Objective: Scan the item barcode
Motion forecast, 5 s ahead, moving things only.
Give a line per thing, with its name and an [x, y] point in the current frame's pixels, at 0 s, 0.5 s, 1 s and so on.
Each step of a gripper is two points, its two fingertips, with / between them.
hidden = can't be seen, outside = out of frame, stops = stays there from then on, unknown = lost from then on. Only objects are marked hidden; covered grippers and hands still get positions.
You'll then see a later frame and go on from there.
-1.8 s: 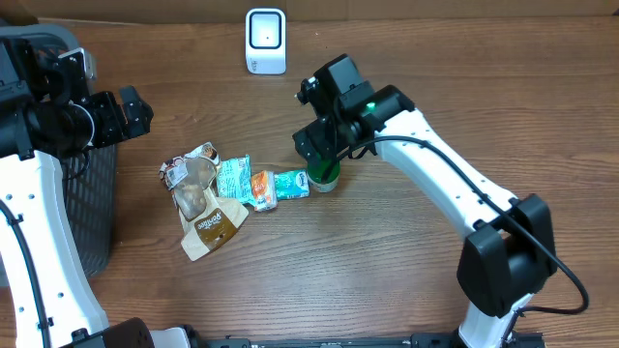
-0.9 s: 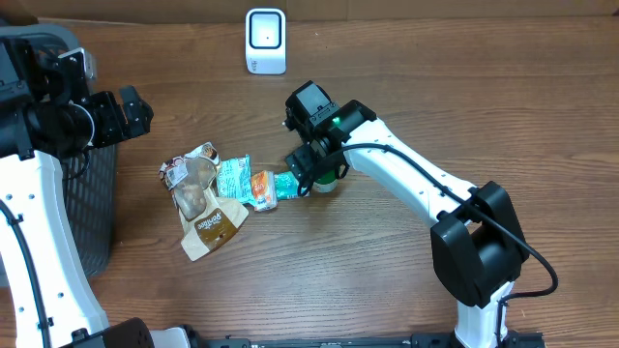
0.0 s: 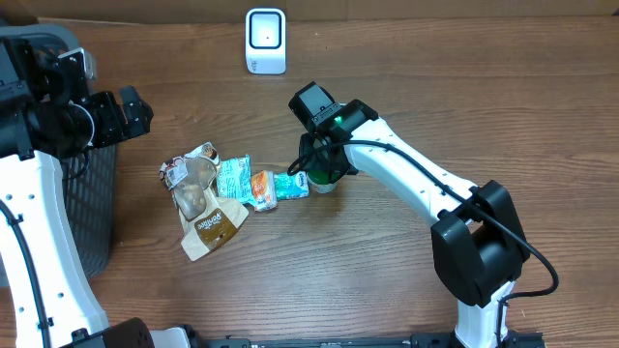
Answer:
white jar with green lid: [324, 172] [322, 174] [338, 164] [335, 178] [331, 179] [331, 179] [331, 179] [330, 177] [327, 163] [320, 137] [326, 102]
robot's right gripper: [311, 164]/[340, 165] [313, 168]/[338, 164] [326, 169]/[339, 149] [328, 184]/[330, 160] [314, 180]/[336, 145] [311, 175]/[351, 164] [311, 182]/[344, 167] [318, 186]/[342, 174] [320, 168]/[344, 160] [329, 147]/[337, 132] [339, 110]/[342, 97]

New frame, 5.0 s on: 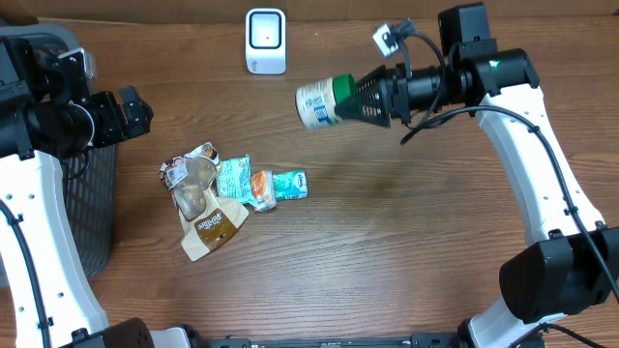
white jar with green lid: [326, 102] [319, 32] hidden [274, 13] [279, 14] hidden [286, 34] hidden [426, 142] [426, 149] [426, 152]
robot's right gripper: [339, 110]/[342, 97] [318, 46]/[337, 35] [265, 41]/[284, 17] [278, 26]/[286, 1] [286, 22]/outside [269, 35]/[287, 14] [332, 56]/[364, 52] [418, 117]/[447, 125] [415, 145]/[440, 154] [410, 149]/[446, 161] [395, 107]/[438, 119]

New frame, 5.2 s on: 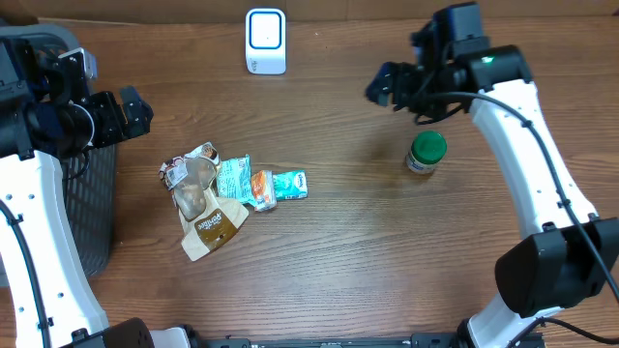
small teal tissue pack: [289, 185] [289, 185] [289, 185] [289, 185] [290, 186] [306, 182] [329, 172] stops
robot's right gripper: [363, 98]/[398, 105] [311, 160]/[331, 162] [298, 155]/[315, 154] [294, 172]/[306, 171] [302, 181]/[308, 181] [320, 184]/[320, 184] [342, 170]/[343, 171] [342, 165]/[359, 165] [340, 166]/[360, 159] [338, 171]/[357, 161] [338, 171]/[356, 161]

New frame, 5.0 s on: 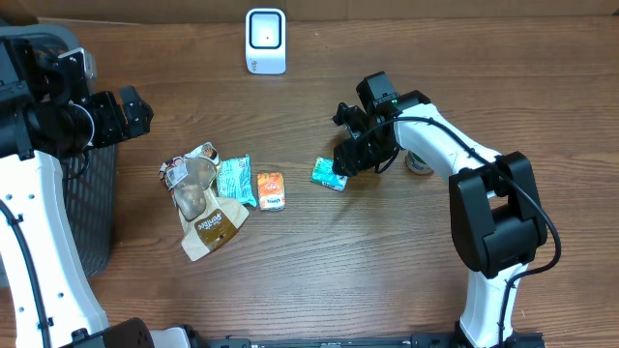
small teal tissue pack: [330, 174] [331, 174] [320, 176] [321, 169] [323, 162] [324, 156] [309, 48] hidden hidden hidden [320, 40]
robot's right gripper: [338, 171]/[356, 161] [340, 175]/[348, 170] [331, 174]/[331, 174] [328, 138]/[328, 138] [338, 129]/[338, 129] [339, 160]/[340, 160] [327, 54]/[327, 54] outside [273, 19]/[274, 19] [272, 18]/[272, 18] [307, 38]/[307, 38]

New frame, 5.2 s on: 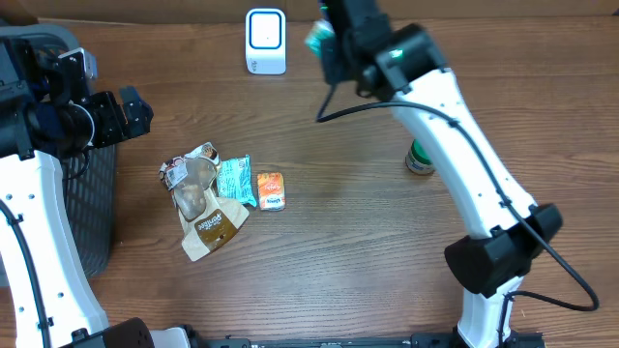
white jar with green lid: [426, 152] [427, 152] [428, 152] [439, 152] [447, 149] stops
small teal tissue pack: [320, 40] [358, 96] [396, 153] [411, 161] [415, 165] [415, 172] stops
small orange tissue pack: [271, 191] [271, 191] [271, 191] [271, 191] [271, 191] [271, 191] [271, 191] [270, 192] [269, 193] [277, 178] [290, 151]
robot's right gripper: [352, 63]/[352, 63] [382, 135]/[382, 135] [409, 157]/[409, 157] [422, 160]/[422, 160] [413, 160]/[440, 160] [384, 142]/[409, 144] [310, 176]/[332, 178] [284, 192]/[308, 195] [279, 202]/[291, 204] [280, 204]/[280, 204] [290, 187]/[290, 187]

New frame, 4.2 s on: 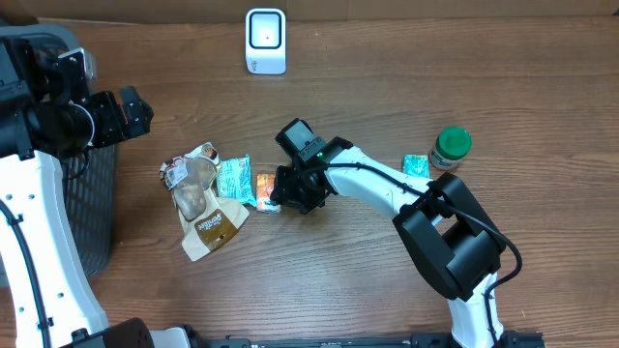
small orange tissue pack: [269, 193] [282, 167] [295, 141] [308, 129] [322, 141] [329, 139] [303, 82] [278, 24] hidden hidden hidden
robot's right gripper: [277, 202]/[289, 204] [279, 207]/[279, 207] [301, 158]/[301, 158] [327, 135]/[327, 135] [341, 129]/[341, 129] [352, 150]/[352, 150] [315, 10]/[315, 10] [283, 16]/[283, 16] [279, 27]/[279, 27] [278, 29]/[278, 29] [284, 35]/[284, 35]

